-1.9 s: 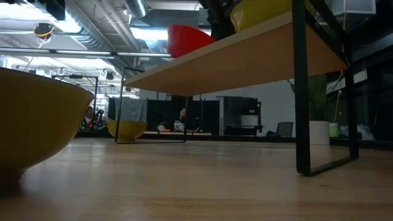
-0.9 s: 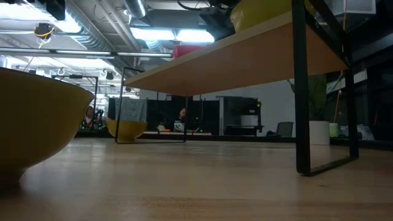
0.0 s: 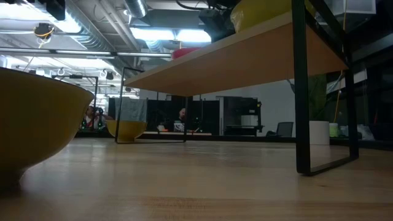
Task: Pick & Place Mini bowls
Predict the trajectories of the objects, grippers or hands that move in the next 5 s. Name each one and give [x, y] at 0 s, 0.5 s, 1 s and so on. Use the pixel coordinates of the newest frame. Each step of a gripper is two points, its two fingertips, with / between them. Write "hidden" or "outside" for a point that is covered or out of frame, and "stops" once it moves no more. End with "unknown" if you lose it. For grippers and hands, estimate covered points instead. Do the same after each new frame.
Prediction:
right gripper: [208, 48]/[225, 49] [211, 42]/[232, 43] outside outside outside outside outside outside outside outside outside

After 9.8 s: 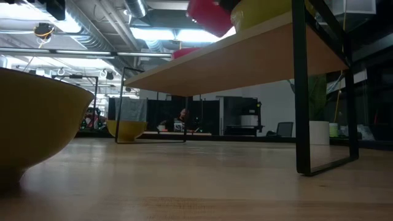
red mini bowl: [212, 14] [207, 16] [202, 19] [198, 21] [200, 33] [198, 41] [199, 45] [197, 47] [194, 55] stops
right gripper: [225, 9]/[232, 15] [221, 14]/[228, 20] [217, 18]/[225, 24] [213, 20]/[220, 26] [215, 34]/[222, 40] [213, 41]/[220, 47] [214, 45]/[221, 50] [212, 46]/[223, 50] [207, 46]/[232, 47] [205, 41]/[233, 41] [196, 35]/[230, 36]

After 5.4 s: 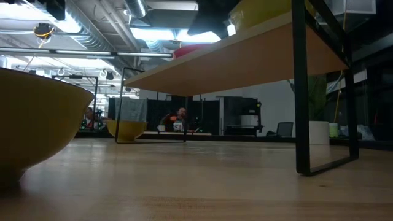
right gripper: [188, 34]/[225, 39] [200, 35]/[234, 38] [206, 44]/[239, 44] [212, 38]/[243, 40] [217, 42]/[247, 42] [214, 38]/[244, 40] [211, 34]/[241, 37] [207, 31]/[238, 32] [201, 27]/[236, 23] [196, 24]/[234, 15] [201, 22]/[240, 12]

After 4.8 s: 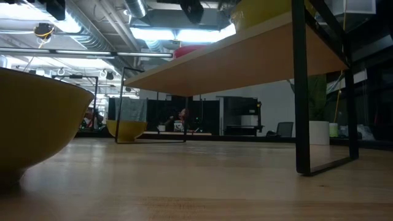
right gripper: [195, 23]/[234, 12] [211, 20]/[248, 11] [223, 17]/[259, 10] outside outside outside [309, 31]/[331, 32] [319, 42]/[340, 44] [334, 54]/[353, 55] [342, 62]/[361, 62] [343, 64]/[362, 65]

